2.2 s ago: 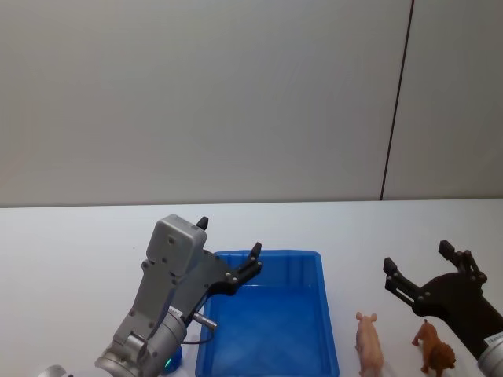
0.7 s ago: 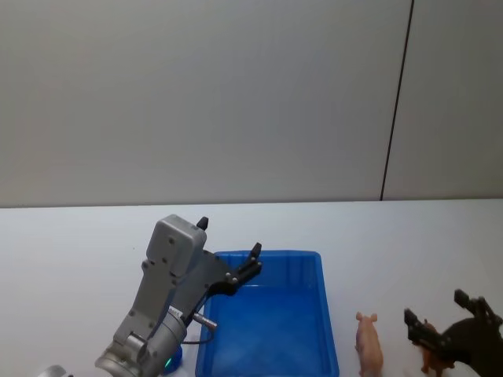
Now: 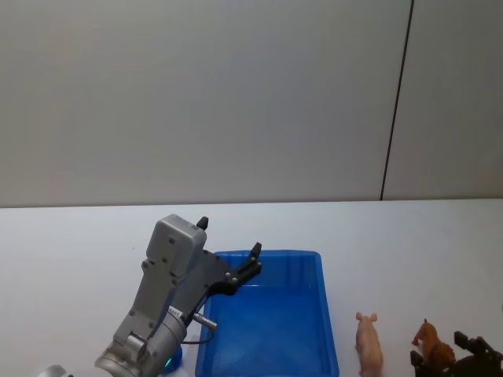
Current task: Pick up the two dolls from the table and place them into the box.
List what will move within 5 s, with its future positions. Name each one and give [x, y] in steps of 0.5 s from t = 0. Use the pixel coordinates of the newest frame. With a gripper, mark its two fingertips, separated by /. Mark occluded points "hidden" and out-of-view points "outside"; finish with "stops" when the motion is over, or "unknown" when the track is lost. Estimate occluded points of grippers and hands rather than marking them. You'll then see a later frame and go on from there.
brown toy animal: [435, 350] [433, 340] [431, 324] [399, 275] [338, 256] [257, 316] [245, 311] stops
robot's right gripper: [414, 358]/[455, 339] [419, 362]/[442, 351] [421, 339]/[441, 329] [394, 283]/[414, 271] [332, 265]/[349, 253] [282, 282]/[311, 261] [290, 286]/[326, 258] [322, 303]/[361, 276] [342, 328]/[382, 303] [353, 345]/[391, 322] [356, 351]/[378, 339]

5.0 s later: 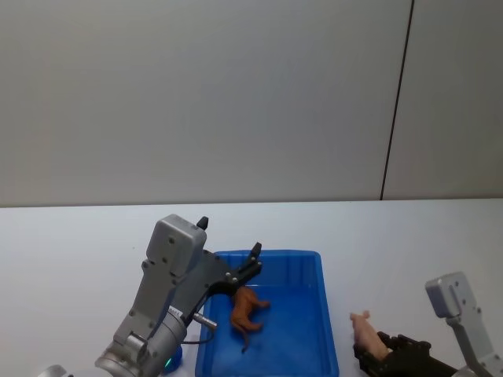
pink toy pig: [369, 338] [368, 312] [355, 281] [318, 266] [277, 325] [281, 329] stops
robot's left gripper: [204, 219]/[255, 244] [204, 219]/[255, 244] [204, 219]/[255, 244] [204, 219]/[255, 244] [204, 219]/[255, 244] [204, 219]/[255, 244] [200, 222]/[251, 247] [156, 256]/[207, 278] [118, 301]/[168, 321] [123, 331]/[170, 352] [135, 340]/[180, 361]
robot's right gripper: [356, 351]/[378, 339] [362, 333]/[377, 325] [355, 284]/[371, 275] [315, 264]/[330, 254] [287, 278]/[318, 258] [315, 277]/[353, 250] [341, 278]/[380, 250] [349, 277]/[388, 250] stops

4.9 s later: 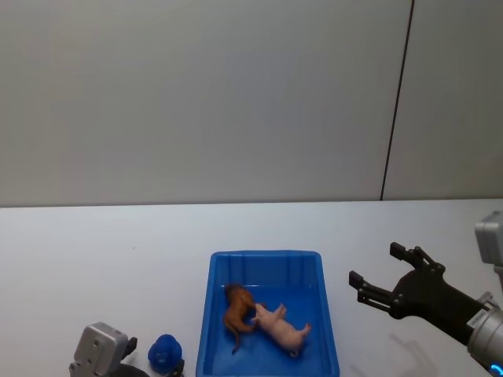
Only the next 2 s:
round blue toy: [165, 354] [165, 354] [166, 343] [183, 296] [231, 271]
robot's left gripper: [134, 340]/[179, 361] [146, 338]/[180, 355] [155, 333]/[177, 344] [174, 287]/[193, 298] [219, 256]/[244, 276]

